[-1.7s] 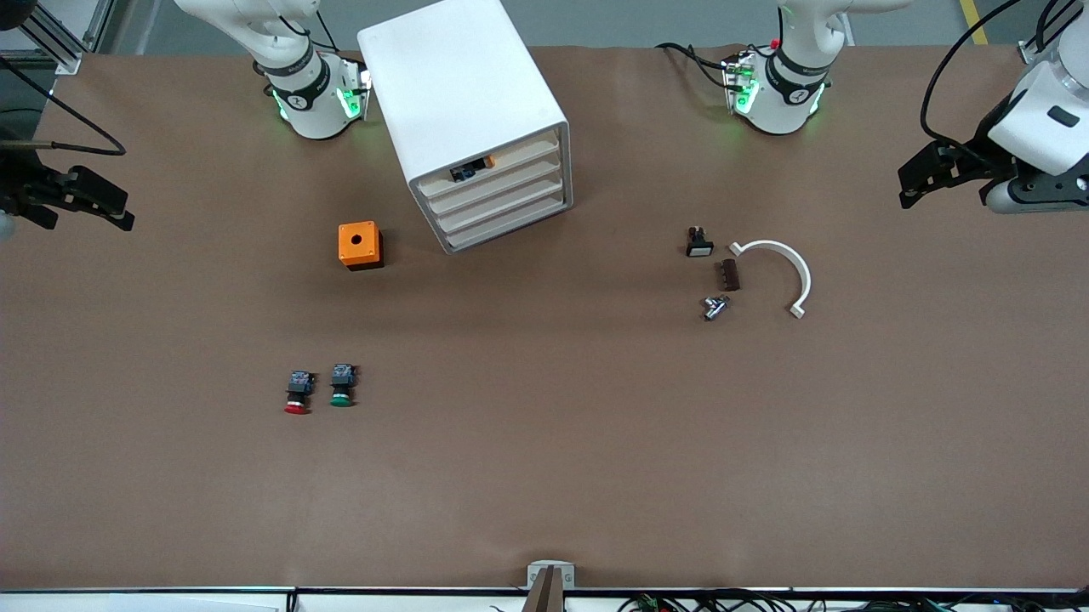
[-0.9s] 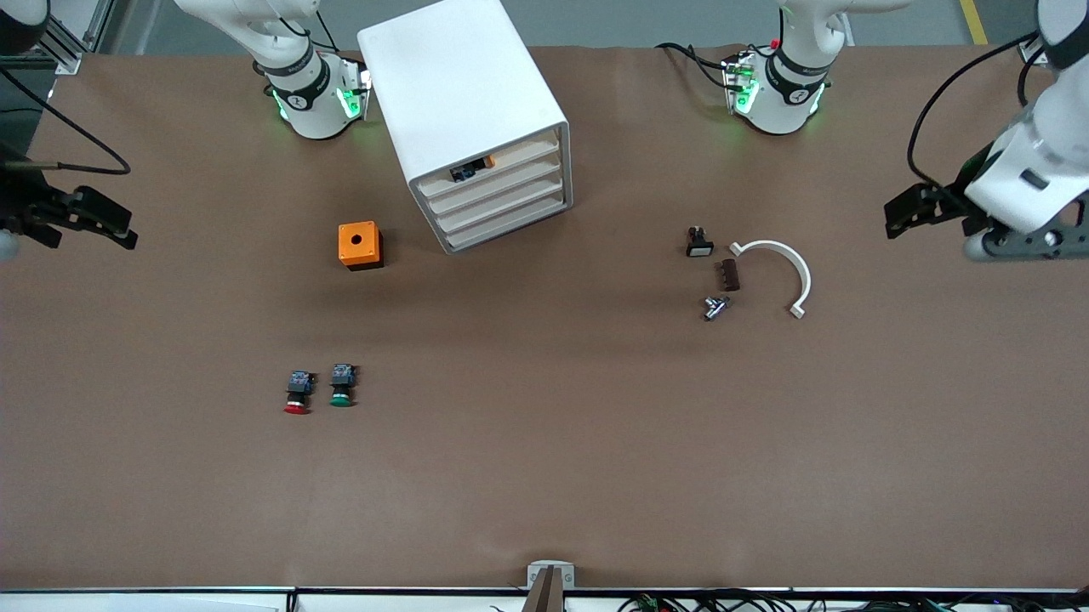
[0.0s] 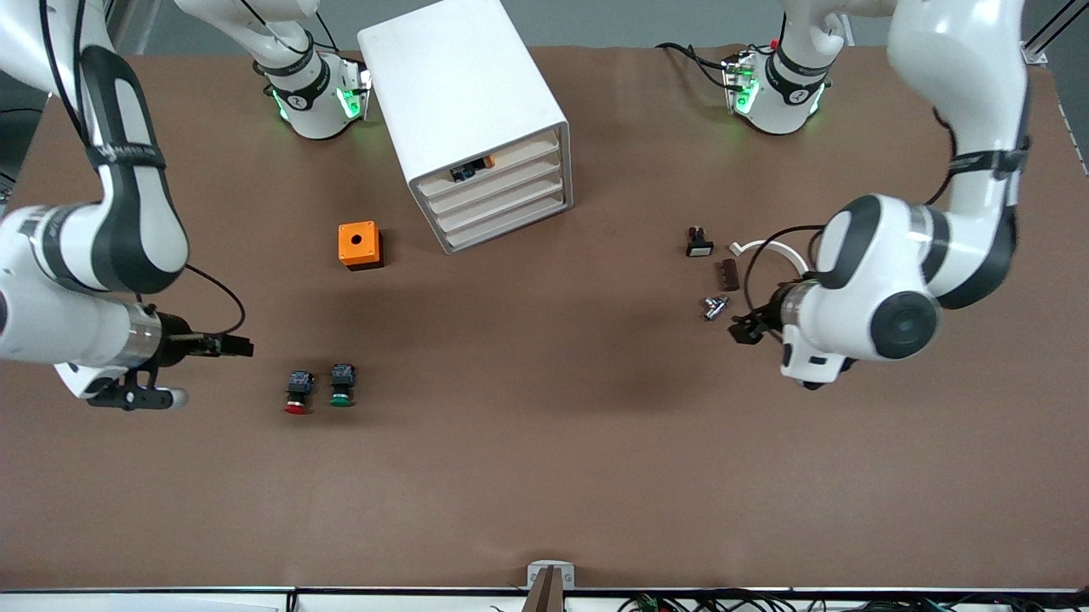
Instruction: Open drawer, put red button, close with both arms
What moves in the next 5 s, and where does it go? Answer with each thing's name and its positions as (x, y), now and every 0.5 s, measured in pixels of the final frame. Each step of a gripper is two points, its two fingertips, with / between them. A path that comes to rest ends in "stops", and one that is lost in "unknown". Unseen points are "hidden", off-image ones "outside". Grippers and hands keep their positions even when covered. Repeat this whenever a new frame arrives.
red push button: (299, 393) (299, 393) (298, 393) (293, 395) (282, 396) (267, 391) (240, 372) (271, 331) (354, 298) (446, 279) (489, 261)
white cabinet drawer: (476, 136) (476, 136) (476, 136) (476, 136) (476, 136) (476, 136) (485, 156) (508, 206) (511, 214) stops
robot's left gripper: (739, 318)/(781, 287) (644, 310)/(663, 265) (575, 269)/(574, 225) (536, 238)/(525, 203) (515, 206)/(507, 180) (504, 187)/(500, 173) (511, 202)/(509, 197) (544, 256)/(542, 249) (568, 295)/(563, 261) (659, 340)/(656, 292) (741, 369)/(742, 317)
robot's right gripper: (198, 347)/(247, 348) (250, 384)/(295, 384) (272, 382)/(312, 383) (286, 380)/(304, 380) (277, 388)/(296, 389) (259, 380)/(279, 380) (234, 353)/(256, 354) (260, 307)/(281, 318) (367, 261)/(380, 282) (455, 253)/(463, 275) (498, 238)/(505, 259)

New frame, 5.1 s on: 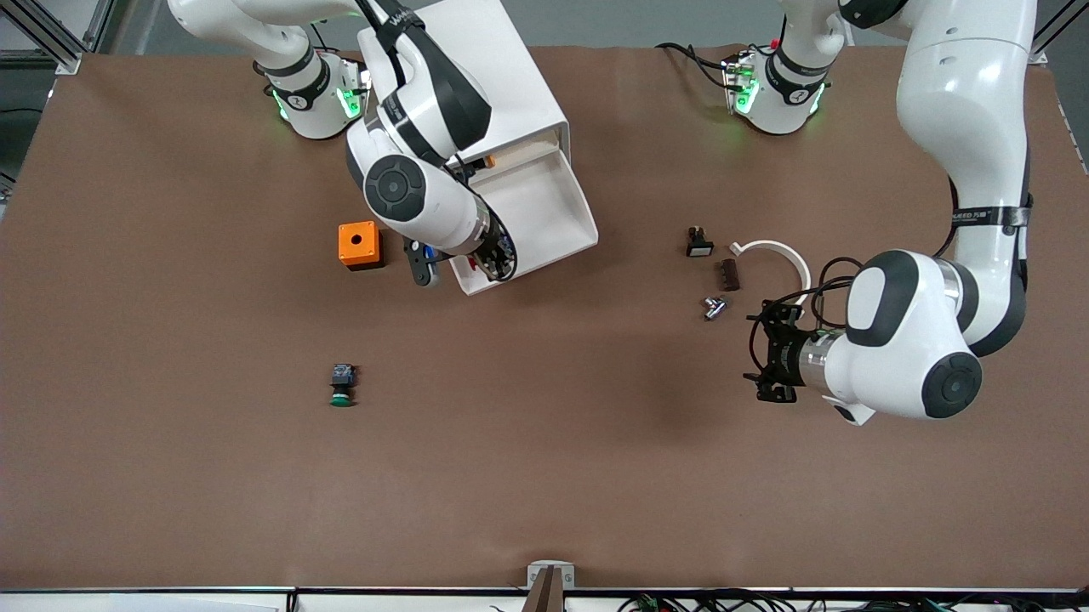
red push button: (495, 258) (502, 256) (506, 254) (507, 253) (507, 253) (505, 249) (493, 224) (480, 190) stops
white cabinet drawer: (511, 214) (511, 214) (511, 214) (511, 214) (511, 214) (508, 209) (494, 182) (478, 141) stops
robot's left gripper: (748, 371)/(750, 318) (769, 373)/(787, 322) (759, 384)/(795, 345) (689, 372)/(731, 344) (611, 345)/(656, 327) (537, 289)/(582, 275) (506, 250)/(549, 235) (482, 212)/(525, 199) (484, 212)/(527, 199) (590, 323)/(635, 300) (765, 344)/(822, 319)
robot's right gripper: (500, 237)/(507, 258) (517, 232)/(523, 253) (503, 231)/(513, 277) (345, 278)/(371, 324) (174, 293)/(219, 318) (54, 263)/(115, 270) (81, 243)/(145, 246) (85, 236)/(151, 237) (67, 228)/(135, 231) (53, 226)/(120, 229) (55, 226)/(124, 228)

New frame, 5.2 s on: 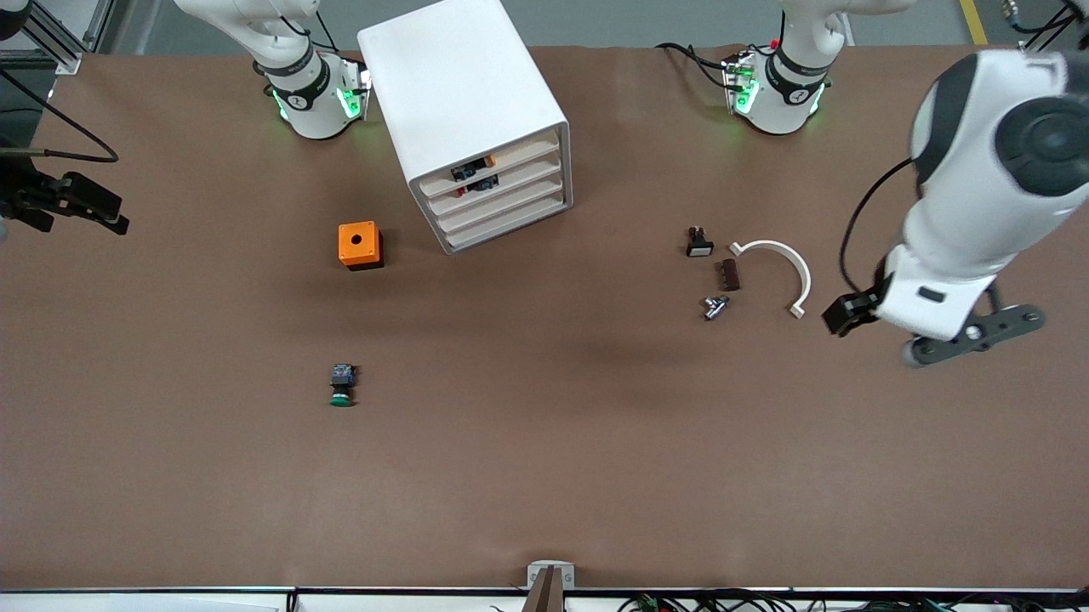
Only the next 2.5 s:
robot's left gripper: (838, 330)/(902, 307) (943, 267)/(1015, 254) (938, 229)/(1010, 218) (929, 211)/(1000, 202) (937, 207)/(1011, 201) (923, 203)/(998, 200)

